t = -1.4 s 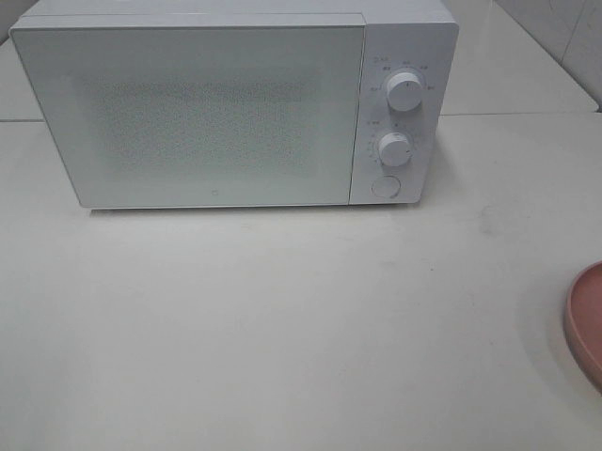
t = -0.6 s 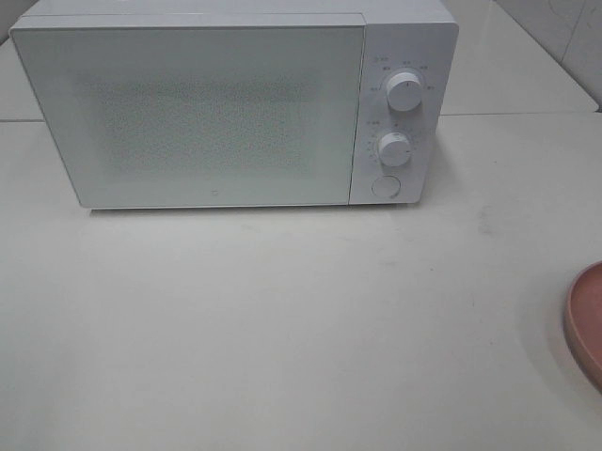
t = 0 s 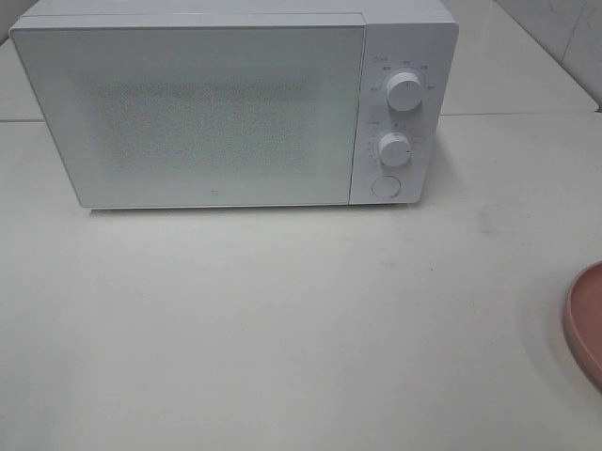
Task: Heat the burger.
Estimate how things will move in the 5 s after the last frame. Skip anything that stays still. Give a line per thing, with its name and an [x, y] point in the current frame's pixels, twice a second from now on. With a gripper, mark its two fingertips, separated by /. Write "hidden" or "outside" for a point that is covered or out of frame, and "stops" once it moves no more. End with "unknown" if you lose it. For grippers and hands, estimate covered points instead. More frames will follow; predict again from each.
black robot gripper: outside outside outside outside outside [431, 222]/[436, 214] [421, 218]/[427, 212] [409, 214]/[416, 208] [401, 211]/[408, 207] [413, 218]/[417, 218] [425, 224]/[426, 230]

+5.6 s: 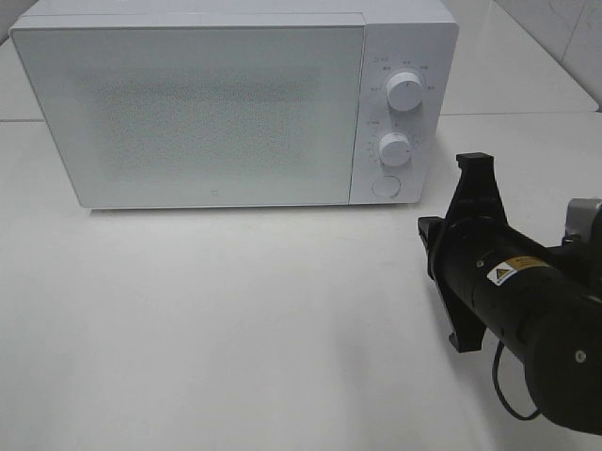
white microwave door: [199, 116] [199, 116] [199, 116] [199, 116] [199, 116] [190, 144] [152, 183] [139, 193] [134, 197] [130, 200] [130, 200]
black robot gripper: [428, 223]/[428, 230] [404, 201]/[404, 208] [391, 190]/[391, 195] [387, 186]/[387, 192] [385, 185]/[385, 191] [384, 184]/[384, 189] [384, 183]/[384, 189] [383, 186]/[383, 192] [382, 190]/[383, 197] [381, 195]/[382, 201] [388, 213]/[393, 220]

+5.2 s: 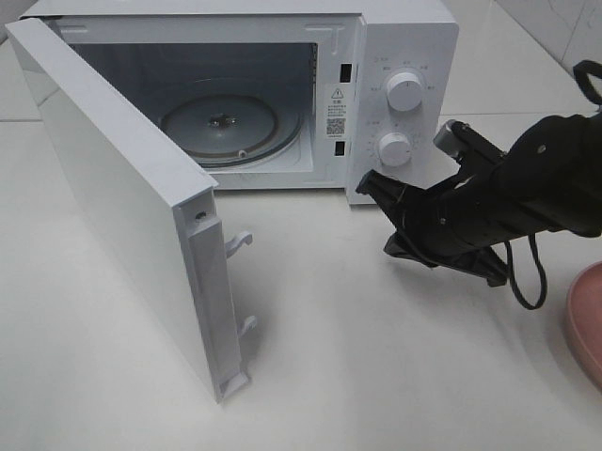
black robot gripper: [391, 220]/[397, 227] [406, 251]/[438, 275] [488, 281]/[523, 258] [551, 280]/[588, 254] [570, 300]/[600, 279] [558, 339]/[600, 316] [539, 361]/[596, 336] [540, 366]/[596, 340] [554, 364]/[595, 344] [580, 359]/[591, 351] [586, 349]/[596, 342]

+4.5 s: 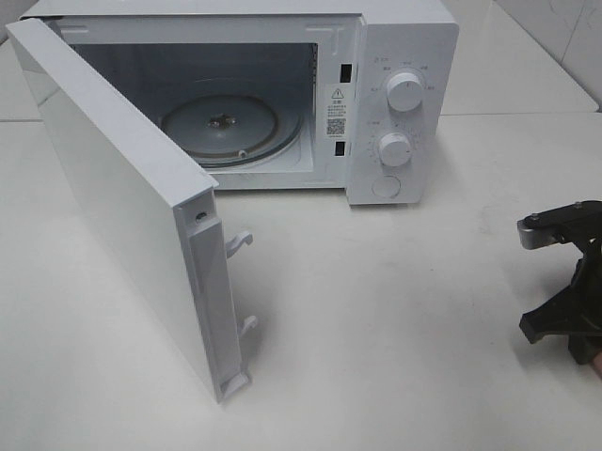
pink plate: [600, 325] [600, 319] [600, 313] hidden hidden [600, 250] [589, 249] [559, 245] [504, 230] [460, 225] [411, 221]
burger: hidden hidden hidden hidden hidden hidden hidden [559, 198] [495, 182] [440, 178] [381, 175]
black robot gripper: [580, 359]/[591, 351] [586, 349]/[596, 342] [592, 339]/[600, 333] [597, 324]/[600, 318] [598, 308]/[600, 301] [589, 298]/[594, 290] [565, 295]/[570, 286] [535, 293]/[539, 284] [504, 284]/[507, 275] [477, 279]/[479, 269] [445, 273]/[446, 264]

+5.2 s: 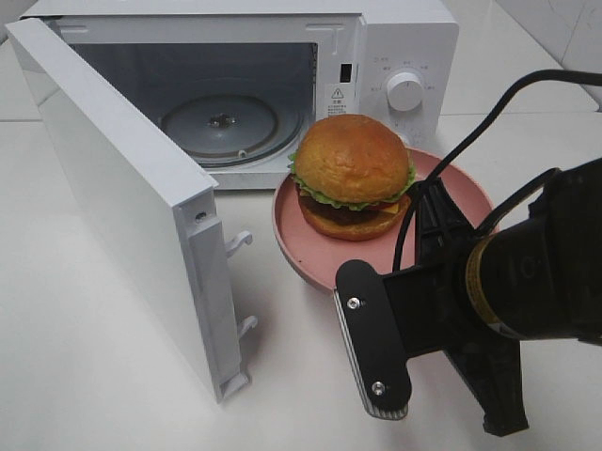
pink plate: [384, 222] [376, 224] [369, 228] [347, 224] [326, 218] [310, 203] [291, 191] [261, 182] [237, 167] [226, 156] [219, 141]
burger: [352, 177] [341, 179] [336, 188] [314, 182] [293, 175] [277, 163] [259, 152] [234, 148] [215, 135] [206, 129] [198, 113]
black robot gripper: [425, 272]/[427, 262] [425, 265]/[428, 256] [426, 263]/[430, 255] [411, 256]/[415, 248] [396, 247]/[400, 239] [377, 230]/[380, 222] [353, 215]/[356, 207] [318, 203]/[322, 195] [287, 184]/[290, 176] [272, 172]/[275, 164] [257, 157]/[261, 149]

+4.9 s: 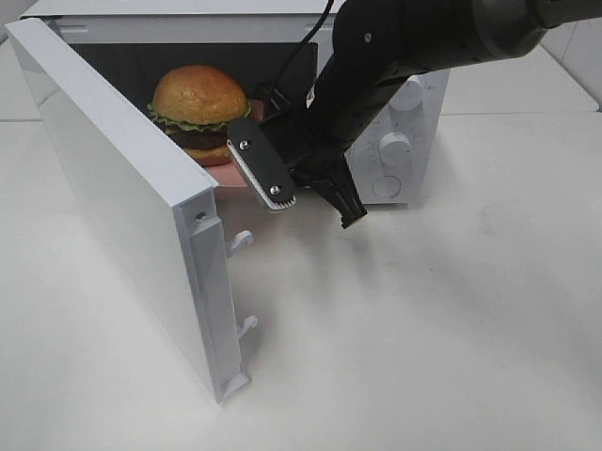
pink plate: [220, 143] [215, 131] [212, 126] stops
burger: [199, 116] [193, 104] [189, 99] [188, 95] stops
black robot gripper: [260, 159]/[263, 151] [247, 148]/[251, 141] [238, 142]/[242, 135] [233, 139]/[236, 133] [230, 140]/[234, 131] [229, 144]/[233, 131] [231, 147]/[234, 129] [242, 152]/[244, 124] [263, 158]/[264, 124] [293, 167]/[293, 131] [334, 187]/[334, 148]

